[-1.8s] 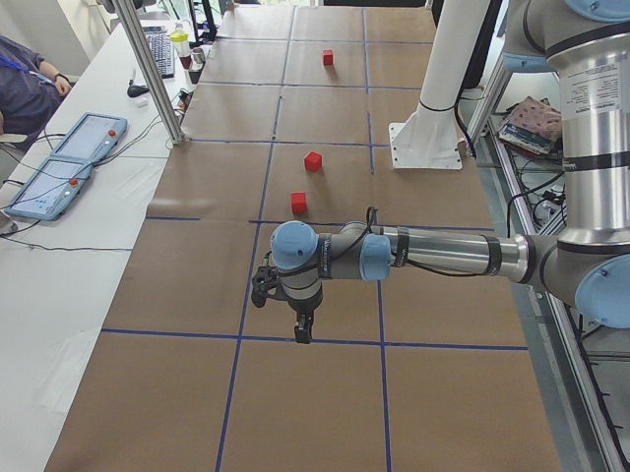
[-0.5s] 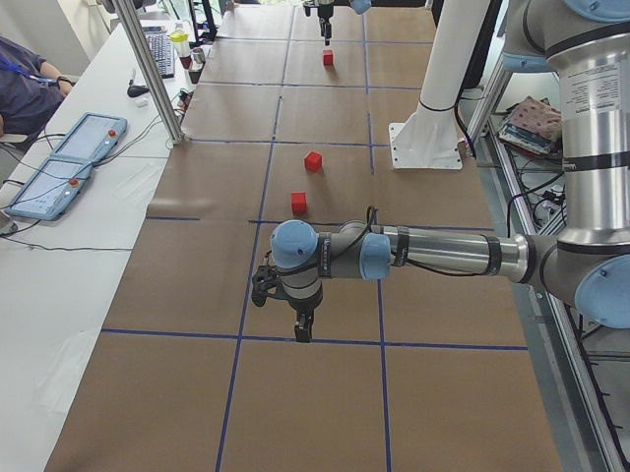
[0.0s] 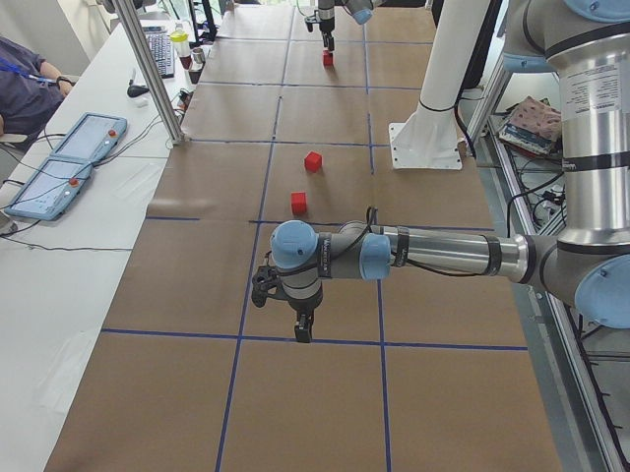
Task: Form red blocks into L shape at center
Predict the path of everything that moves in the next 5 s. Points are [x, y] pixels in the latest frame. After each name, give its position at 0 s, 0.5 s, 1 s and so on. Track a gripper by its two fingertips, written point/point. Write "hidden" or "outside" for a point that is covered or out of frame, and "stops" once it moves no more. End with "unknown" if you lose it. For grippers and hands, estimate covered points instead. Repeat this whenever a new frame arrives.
red cube: [328, 57] [328, 57] [324, 62] [319, 70] [316, 88] [319, 127] [323, 136] [326, 139] stops
robot's left gripper: [307, 337]/[312, 302] [307, 337]/[312, 302] [308, 337]/[313, 303] [310, 338]/[314, 303] [310, 338]/[315, 304] [310, 338]/[315, 304] [310, 340]/[315, 305] [311, 340]/[315, 306] [311, 340]/[315, 305] [309, 336]/[314, 302] [294, 319]/[303, 286]
robot's right gripper: [332, 60]/[327, 51] [331, 68]/[327, 59] [330, 67]/[327, 62] [321, 70]/[319, 64] [317, 100]/[317, 93] [320, 136]/[321, 128] [324, 148]/[325, 140] [328, 151]/[329, 142] [328, 151]/[329, 140] [307, 121]/[310, 109] [280, 69]/[280, 59]

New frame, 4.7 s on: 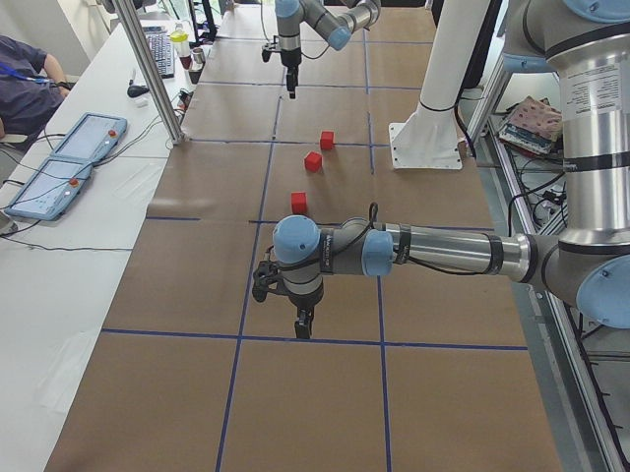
robot's left gripper: [307, 333]/[313, 299] [283, 310]/[293, 278] [264, 279]/[277, 249] [277, 219]/[289, 193] [299, 173]/[308, 151] [306, 159]/[314, 141] [305, 167]/[314, 151] [310, 165]/[318, 150] [309, 168]/[316, 154] [309, 171]/[315, 159] [306, 165]/[310, 155]
robot's right gripper: [296, 104]/[299, 92] [277, 54]/[276, 43] [298, 16]/[292, 8] [329, 4]/outside [335, 3]/outside stops

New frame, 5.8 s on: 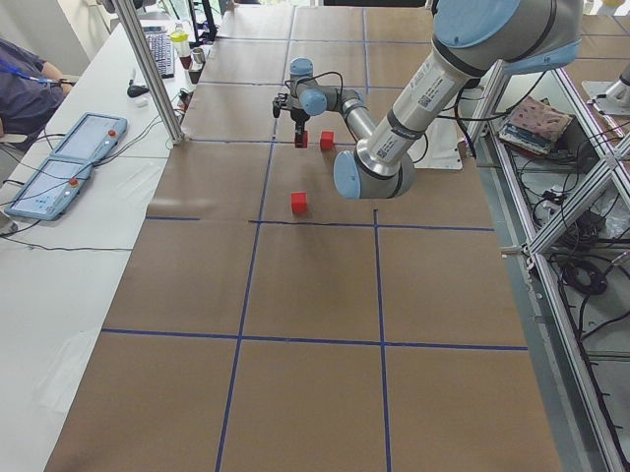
red cube: [301, 139] [311, 139] [314, 140] stops
robot's left gripper: [302, 148]/[303, 139] [311, 148]/[312, 140] [313, 148]/[314, 140] [314, 148]/[315, 140] [315, 148]/[316, 140] [315, 148]/[316, 140] [314, 148]/[316, 138] [309, 144]/[311, 129] [293, 146]/[297, 130] [288, 176]/[290, 159] [289, 198]/[290, 179]

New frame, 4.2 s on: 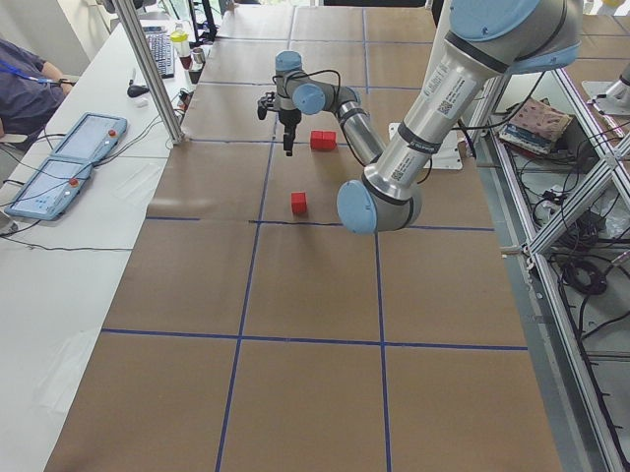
red cube: [298, 203] [298, 203] [298, 203] [298, 202] [298, 201] [293, 184] [293, 164] [303, 153] [309, 150] [315, 147] [316, 147]
robot's left gripper: [289, 154]/[293, 138] [288, 186]/[290, 168] [290, 202]/[290, 183] [295, 211]/[295, 192] [299, 212]/[298, 196] [294, 191]/[291, 181] [295, 167]/[283, 160] [319, 158]/[306, 157] [324, 153]/[311, 151] stops

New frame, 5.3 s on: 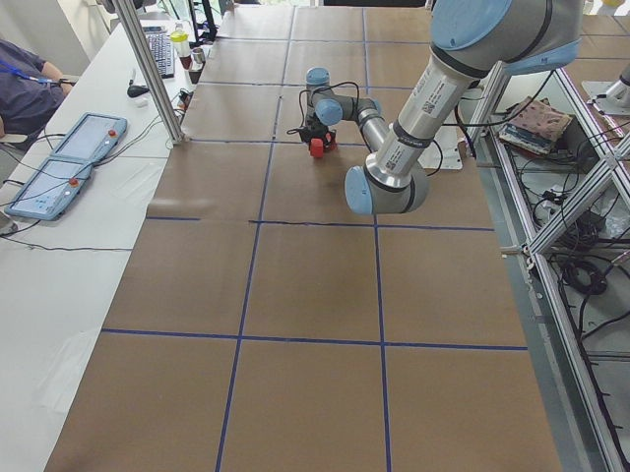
robot's left gripper: [323, 152]/[311, 151] [323, 153]/[310, 151] [322, 153]/[309, 152] [321, 153]/[308, 151] [321, 152]/[308, 151] [321, 153]/[308, 151] [325, 150]/[304, 146] [322, 141]/[301, 136] [317, 155]/[300, 142] [294, 192]/[290, 173] [266, 252]/[276, 228]

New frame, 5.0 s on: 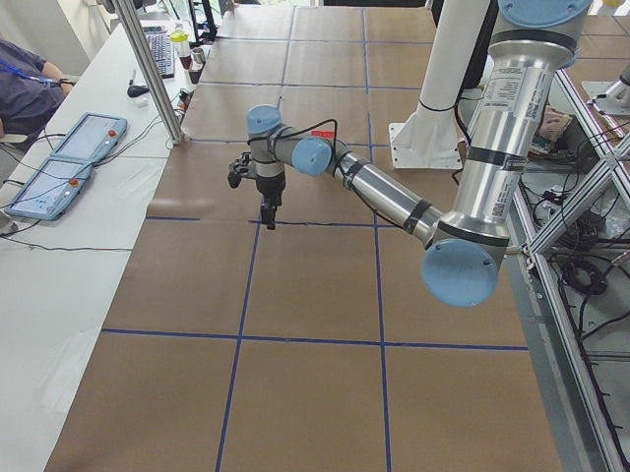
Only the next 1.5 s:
robot's left gripper: [266, 252]/[276, 228] [286, 316]/[297, 285] [305, 332]/[312, 299] [302, 328]/[309, 295]

